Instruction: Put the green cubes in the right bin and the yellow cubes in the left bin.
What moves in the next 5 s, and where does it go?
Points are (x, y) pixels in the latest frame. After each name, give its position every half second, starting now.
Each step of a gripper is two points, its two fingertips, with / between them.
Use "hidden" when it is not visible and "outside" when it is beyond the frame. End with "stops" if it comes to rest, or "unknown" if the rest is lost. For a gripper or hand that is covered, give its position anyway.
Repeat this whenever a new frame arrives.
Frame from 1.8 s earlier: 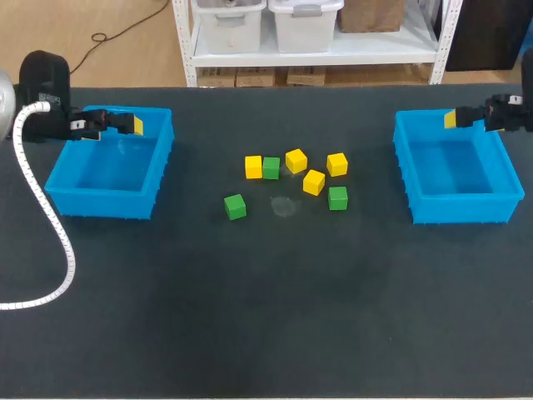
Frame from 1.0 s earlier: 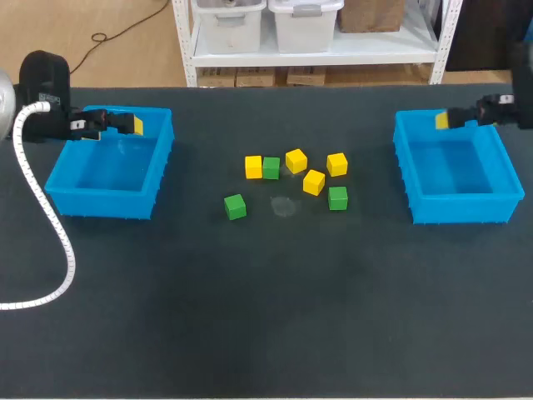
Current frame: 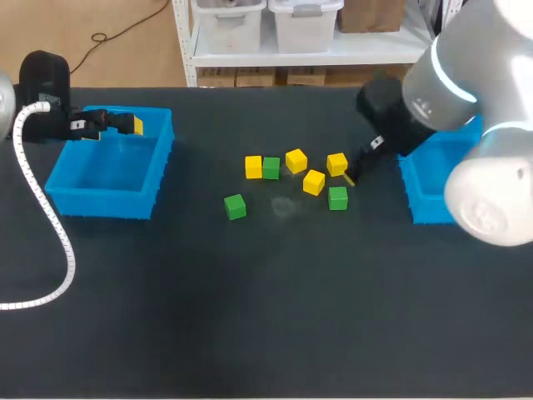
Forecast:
green cube: (337, 198) (337, 198) (337, 198) (339, 198) (350, 175) (393, 133) (440, 151) (449, 183) (451, 187) hidden hidden
robot's right gripper: (351, 180)/(384, 152) (336, 197)/(373, 174) (322, 206)/(365, 188) (326, 207)/(358, 197) (335, 197)/(351, 192) (378, 132)/(396, 129) (452, 143)/(471, 144) (410, 130)/(457, 127) (313, 143)/(359, 123) (273, 172)/(303, 135) (260, 202)/(266, 154)

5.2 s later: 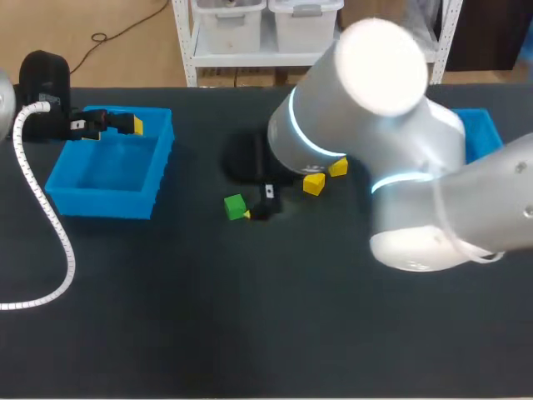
green cube: (235, 207) (235, 207) (235, 207) (235, 207) (235, 207) (235, 207) (235, 207) (235, 207) hidden (284, 148) (390, 134)
robot's right gripper: (251, 211)/(248, 162) (262, 186)/(254, 136) (263, 187)/(255, 137) (234, 188)/(209, 143) (228, 201)/(200, 164) (240, 215)/(215, 183) (246, 217)/(224, 185) (241, 214)/(231, 197) (223, 180)/(219, 167) (286, 158)/(288, 144) (376, 144)/(386, 131)

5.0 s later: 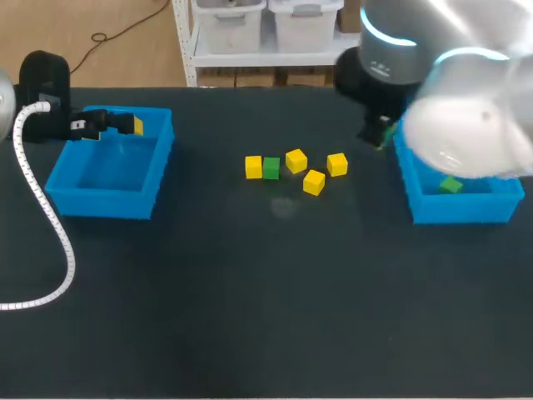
green cube: (390, 134) (452, 168) (478, 163) (456, 163) (451, 165) (451, 165) hidden hidden hidden hidden hidden
robot's right gripper: (376, 144)/(386, 131) (464, 182)/(481, 172) (470, 169)/(488, 160) (453, 158)/(479, 142) (363, 110)/(397, 65) (278, 112)/(288, 61) (258, 146)/(248, 103) (270, 162)/(262, 120) (277, 171)/(275, 130) (277, 178)/(276, 140) (269, 181)/(268, 149)

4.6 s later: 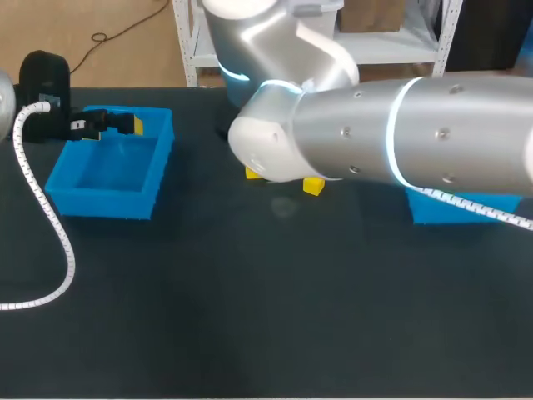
robot's left gripper: (98, 135)/(138, 130) (98, 135)/(138, 130) (98, 135)/(138, 130) (98, 135)/(138, 130) (98, 135)/(138, 130) (98, 135)/(138, 130) (98, 135)/(138, 130) (98, 135)/(138, 130) (98, 135)/(138, 130) (105, 105)/(146, 115) (165, 100)/(200, 121)
robot's right gripper: (275, 180)/(274, 142) (267, 179)/(268, 153) (266, 169)/(266, 156) (276, 130)/(279, 115) (340, 116)/(350, 101) (430, 134)/(445, 122) (450, 151)/(466, 140) (429, 156)/(470, 126) stops

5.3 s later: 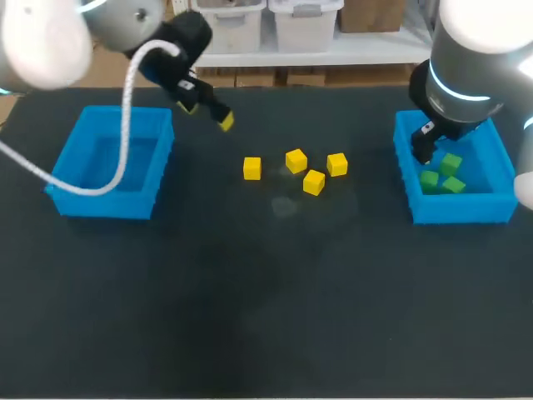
yellow cube: (252, 168) (252, 168) (252, 168) (252, 168) (252, 168) (251, 167) (246, 162) (209, 109) (140, 105) (123, 130) (120, 159)
robot's left gripper: (191, 109)/(224, 125) (221, 132)/(253, 149) (226, 154)/(259, 169) (227, 164)/(262, 176) (232, 169)/(268, 181) (239, 171)/(265, 182) (238, 166)/(252, 172) (206, 113)/(221, 119) (125, 102)/(143, 107) (91, 134)/(116, 139) (126, 97)/(171, 118)

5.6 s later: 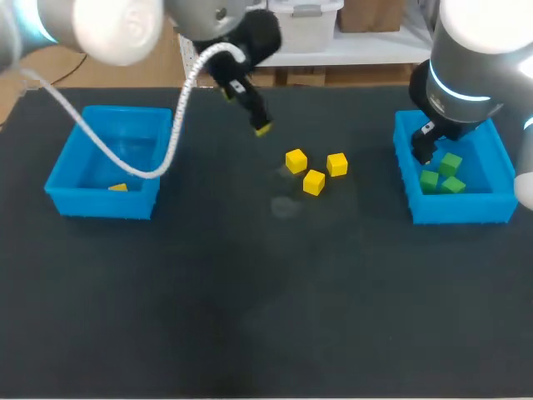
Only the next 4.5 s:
yellow cube: (296, 161) (296, 161) (296, 161) (296, 161) (296, 161) (296, 161) (296, 161) (295, 160) (266, 107) (173, 82)
robot's left gripper: (233, 98)/(259, 130) (277, 119)/(303, 148) (282, 132)/(309, 158) (278, 139)/(305, 165) (280, 150)/(307, 176) (276, 144)/(303, 170) (279, 148)/(304, 170) (287, 158)/(296, 166) (255, 102)/(266, 110) (137, 94)/(152, 101)

